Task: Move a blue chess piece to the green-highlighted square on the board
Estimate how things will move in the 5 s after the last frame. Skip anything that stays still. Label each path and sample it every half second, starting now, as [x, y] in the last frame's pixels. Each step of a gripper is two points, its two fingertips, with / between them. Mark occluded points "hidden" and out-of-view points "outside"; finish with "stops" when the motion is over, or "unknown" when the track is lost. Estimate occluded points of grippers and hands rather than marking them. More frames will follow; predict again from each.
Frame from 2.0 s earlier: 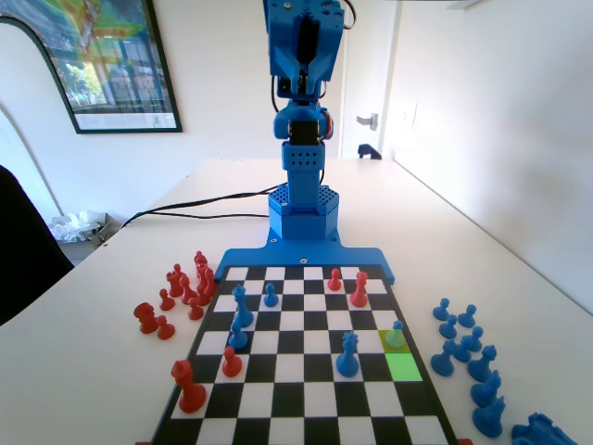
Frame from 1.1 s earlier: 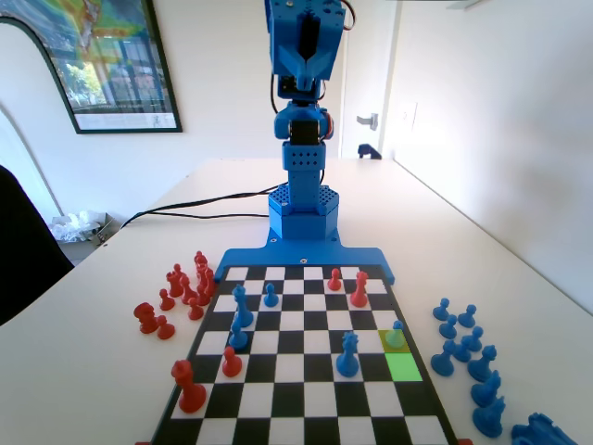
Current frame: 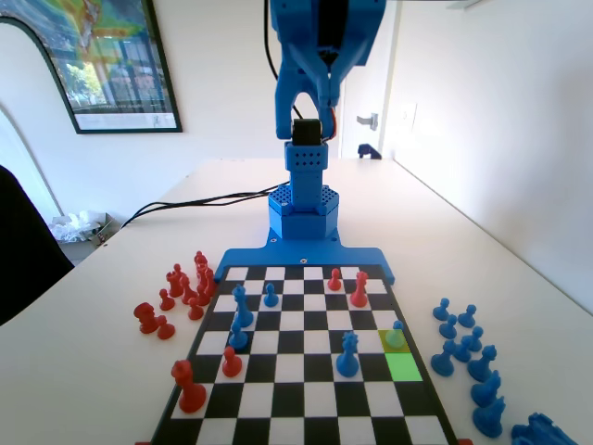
blue chess pawn: [396, 335] [396, 335] [396, 335] [396, 335] [396, 335] [396, 335] [396, 335] [396, 335] [396, 334] [400, 332] [412, 338]
gripper: [321, 156]/[322, 156] [347, 243]/[350, 243] [379, 314]/[382, 314] [384, 325]/[396, 325] [388, 339]/[401, 338] [396, 343]/[408, 342] [397, 346]/[409, 345] [396, 346]/[408, 344] [391, 347]/[397, 346] [387, 340]/[389, 340] [405, 355]/[408, 355]

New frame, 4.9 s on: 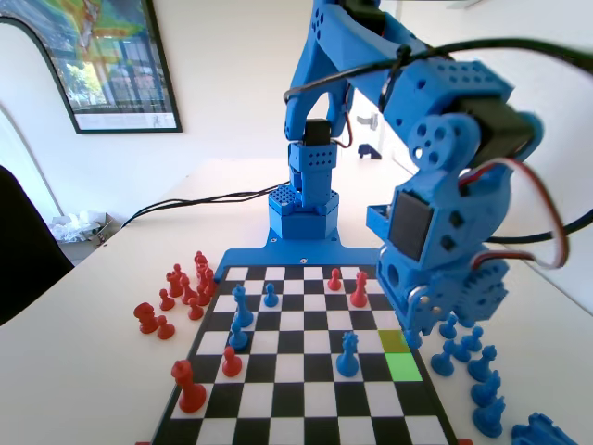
blue chess pawn: [413, 335] [409, 351] [406, 362] stops
gripper: [405, 351]/[408, 350] [394, 367]/[397, 367] [399, 375]/[402, 375] [398, 377]/[402, 377] [398, 376]/[412, 374] [393, 354]/[402, 353] [412, 303]/[412, 303] [400, 165]/[400, 165] [361, 98]/[361, 98] [327, 122]/[327, 122] [317, 124]/[317, 124]

